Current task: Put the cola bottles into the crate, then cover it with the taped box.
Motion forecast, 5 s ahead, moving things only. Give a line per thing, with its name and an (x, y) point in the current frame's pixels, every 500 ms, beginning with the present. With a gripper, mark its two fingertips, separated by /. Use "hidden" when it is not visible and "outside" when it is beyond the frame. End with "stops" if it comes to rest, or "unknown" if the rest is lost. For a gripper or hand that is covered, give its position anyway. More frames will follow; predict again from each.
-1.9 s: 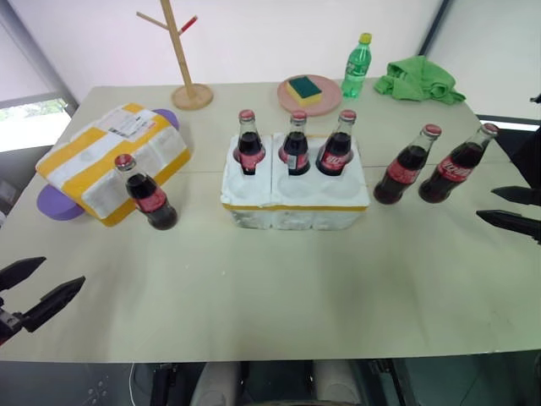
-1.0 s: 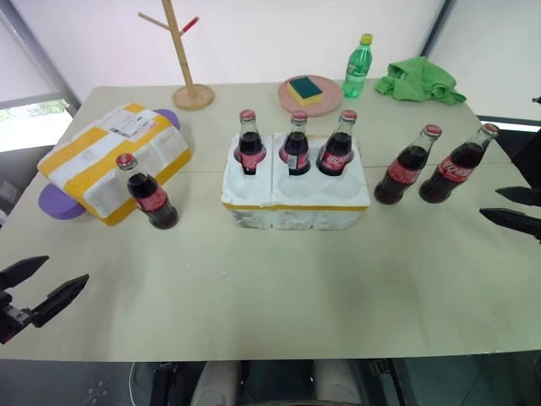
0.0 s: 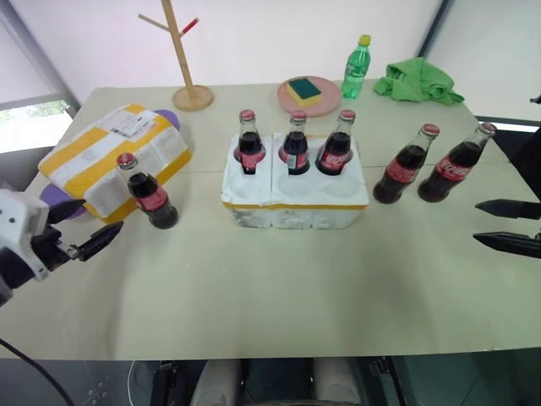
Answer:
glass cola bottle: (149, 193) (149, 193) (149, 193) (154, 186) (158, 182) (161, 179) (207, 91) (246, 121) (252, 161) (250, 174) (249, 173)
left gripper: (85, 200)/(123, 222) (112, 189)/(145, 210) (138, 177)/(167, 199) (155, 173)/(186, 190) (162, 170)/(192, 186) (166, 168)/(194, 183) (221, 97)/(253, 113) (262, 129)/(282, 142) (271, 153)/(289, 176) (232, 126)/(251, 161) (253, 126)/(264, 175)
right gripper: (474, 206)/(473, 235) (419, 178)/(429, 221) (363, 151)/(386, 207) (359, 150)/(379, 203) (358, 150)/(377, 202) (359, 151)/(376, 202) (365, 160)/(372, 205) (374, 160)/(374, 201) (376, 156)/(373, 196) (411, 159)/(400, 192) (443, 169)/(420, 190)

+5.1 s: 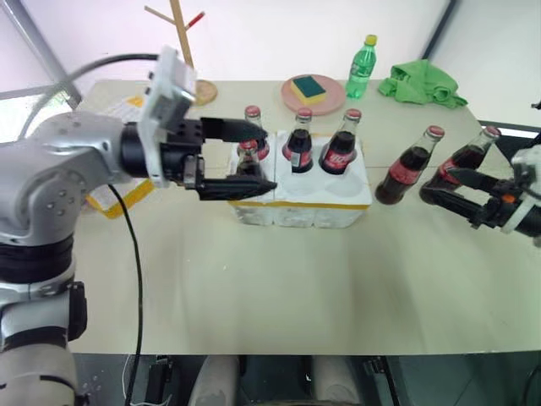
glass cola bottle: (407, 167) (407, 167) (407, 167) (422, 134) (442, 92) (359, 117) (310, 136) (320, 141) (306, 162) (298, 173) (298, 173)
left gripper: (268, 134)/(277, 185) (274, 134)/(285, 181) (276, 136)/(287, 184) (267, 142)/(278, 190) (255, 150)/(268, 199) (252, 148)/(265, 196) (248, 147)/(264, 193) (248, 145)/(263, 192) (247, 141)/(263, 189) (249, 144)/(265, 191) (254, 145)/(269, 191)
right gripper: (446, 171)/(420, 190) (438, 171)/(407, 179) (418, 168)/(388, 173) (413, 135)/(388, 142) (411, 95)/(393, 105) (335, 123)/(319, 134) (292, 144)/(276, 155) (300, 148)/(285, 161) (292, 164)/(279, 184) (296, 153)/(278, 184) (400, 129)/(380, 152)

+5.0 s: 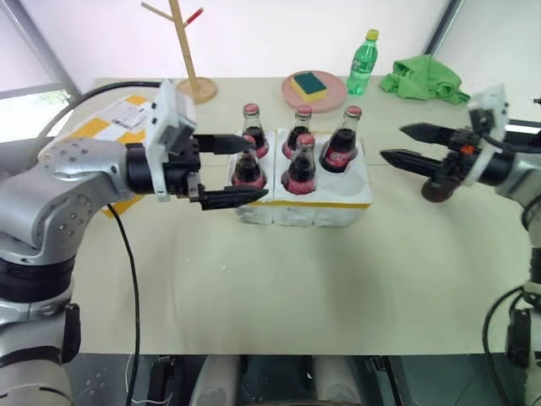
glass cola bottle: (457, 165) (457, 165) (457, 165) (457, 165) (457, 165) (452, 165) (423, 132) (387, 114) (367, 134) (347, 154) (341, 173)
white foam box with yellow tape: (117, 156) (117, 156) (117, 156) (117, 156) (117, 156) (117, 156) (117, 156) (115, 157) (110, 158) (105, 159) (103, 159)
left gripper: (254, 145)/(269, 191) (256, 141)/(269, 186) (258, 134)/(271, 180) (258, 132)/(272, 178) (258, 132)/(271, 178) (260, 134)/(273, 182) (262, 139)/(276, 186) (263, 138)/(276, 185) (260, 137)/(274, 184) stops
right gripper: (400, 129)/(380, 152) (467, 178)/(438, 193) (478, 176)/(444, 183) (471, 170)/(439, 174) (460, 160)/(433, 165) (448, 159)/(425, 166) (409, 133)/(388, 142) (368, 120)/(349, 132) (352, 135)/(334, 154) (337, 150)/(320, 175) (328, 153)/(314, 184)

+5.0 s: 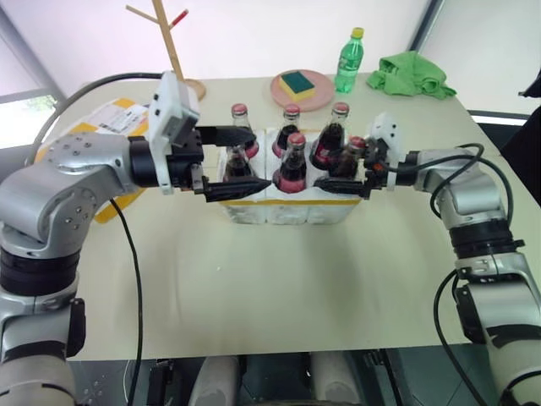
white foam box with yellow tape: (103, 159) (103, 159) (103, 159) (103, 159) (103, 159) (102, 156) (100, 153) (96, 150) (135, 21) (280, 65) (292, 116)
left gripper: (257, 136)/(272, 182) (225, 134)/(250, 178) (128, 151)/(163, 193) (82, 181)/(109, 212) (35, 211)/(54, 231) (47, 196)/(63, 214) (53, 185)/(66, 201) (53, 176)/(63, 191) (57, 38)/(66, 56) (183, 55)/(185, 74) (202, 99)/(202, 121)
right gripper: (328, 153)/(314, 184) (362, 134)/(351, 168) (418, 81)/(411, 120) (407, 85)/(405, 128) (396, 90)/(400, 135) (396, 90)/(397, 135) (397, 92)/(396, 136) (405, 93)/(402, 136) (423, 100)/(415, 136) (438, 116)/(429, 147) (440, 128)/(430, 158)

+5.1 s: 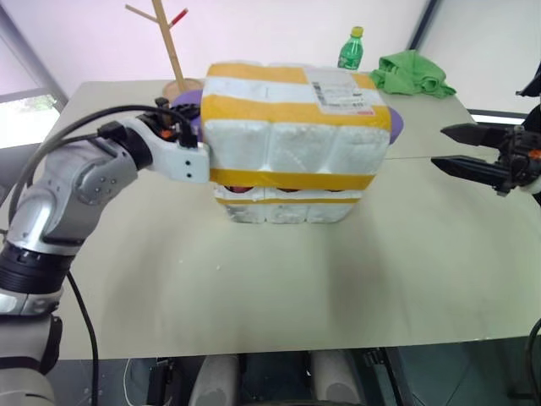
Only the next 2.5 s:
white foam box with yellow tape: (294, 126) (288, 135) (279, 140) (282, 142) (288, 142) (290, 142)
left gripper: (205, 108)/(205, 130) (202, 124)/(202, 147) (195, 133)/(196, 156) (182, 134)/(193, 170) (161, 140)/(187, 179) (142, 169)/(173, 204)
right gripper: (440, 130)/(430, 160) (425, 147)/(417, 176) (410, 161)/(403, 188) stops

